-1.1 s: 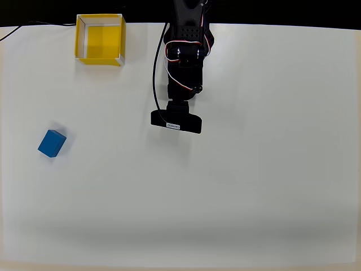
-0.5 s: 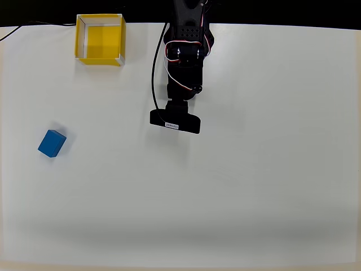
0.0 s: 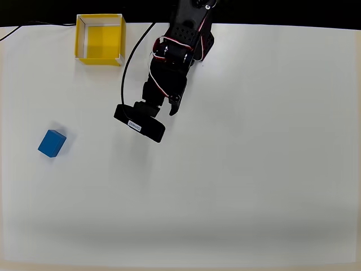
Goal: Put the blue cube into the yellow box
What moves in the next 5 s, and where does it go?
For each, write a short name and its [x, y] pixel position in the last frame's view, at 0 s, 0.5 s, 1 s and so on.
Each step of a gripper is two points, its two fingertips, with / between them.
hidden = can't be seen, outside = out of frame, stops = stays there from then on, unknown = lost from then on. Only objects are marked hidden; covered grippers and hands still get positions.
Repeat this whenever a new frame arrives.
blue cube: [52, 143] [52, 143] [52, 143] [52, 143] [52, 143] [52, 143] [51, 143] [48, 142] [47, 140] [45, 126] [45, 92]
gripper: [156, 110]/[167, 115] [91, 98]/[121, 129] [46, 99]/[76, 133] [33, 111]/[61, 143] [29, 124]/[53, 155] [32, 130]/[53, 158] [34, 135]/[50, 157] [36, 137]/[47, 152] [37, 140]/[46, 151] [39, 134]/[47, 146] [25, 66]/[29, 83]

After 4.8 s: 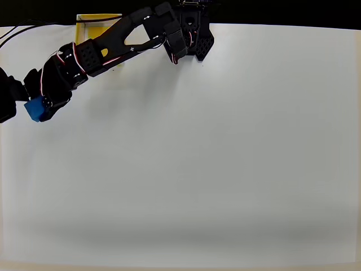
blue cube: [39, 108] [55, 69] [71, 29] [86, 29] [95, 40] [95, 43] stops
gripper: [31, 105]/[38, 119] [35, 27]/[36, 43] [65, 21]/[64, 37] [86, 21]/[84, 36] [86, 22]/[84, 42] [89, 23]/[87, 40] [79, 42]/[79, 43] [125, 125]/[125, 125] [179, 122]/[179, 122] [183, 102]/[183, 102] [182, 100]/[182, 100]

